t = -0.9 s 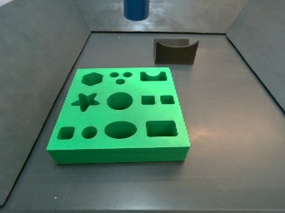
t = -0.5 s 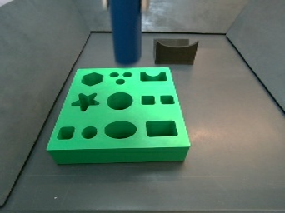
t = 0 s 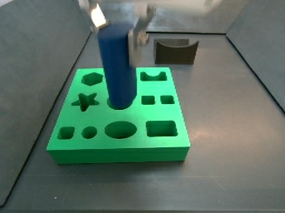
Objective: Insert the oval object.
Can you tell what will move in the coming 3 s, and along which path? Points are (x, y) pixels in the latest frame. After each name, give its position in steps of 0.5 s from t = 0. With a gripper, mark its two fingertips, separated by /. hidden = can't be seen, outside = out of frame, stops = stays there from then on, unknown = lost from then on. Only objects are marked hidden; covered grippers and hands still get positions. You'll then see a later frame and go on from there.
blue oval peg: (118, 66) (116, 86) (114, 100) (114, 106) (120, 109) (119, 111) (112, 116)
gripper: (132, 63)/(109, 57) (127, 92)/(112, 81) (119, 103)/(113, 88) (115, 110)/(117, 94) (120, 114)/(121, 97) (113, 114)/(115, 97) (110, 122)/(114, 106)

